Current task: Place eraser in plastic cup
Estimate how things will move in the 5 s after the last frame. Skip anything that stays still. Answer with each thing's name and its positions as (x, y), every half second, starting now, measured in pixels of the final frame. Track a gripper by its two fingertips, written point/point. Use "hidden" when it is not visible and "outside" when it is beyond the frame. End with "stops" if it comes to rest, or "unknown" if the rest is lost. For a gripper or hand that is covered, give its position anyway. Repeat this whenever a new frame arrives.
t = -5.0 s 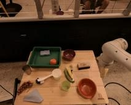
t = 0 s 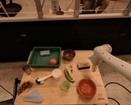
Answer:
robot's right gripper: (92, 70)/(88, 58) (91, 70)/(87, 59) (91, 70)/(86, 59) (90, 70)/(85, 59) (90, 70)/(85, 59) (89, 70)/(84, 60) stops

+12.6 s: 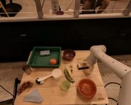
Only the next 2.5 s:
robot's right gripper: (89, 71)/(82, 61) (89, 71)/(82, 61) (89, 71)/(82, 61) (87, 70)/(82, 62) (85, 67)/(84, 65) (84, 66)/(84, 66)

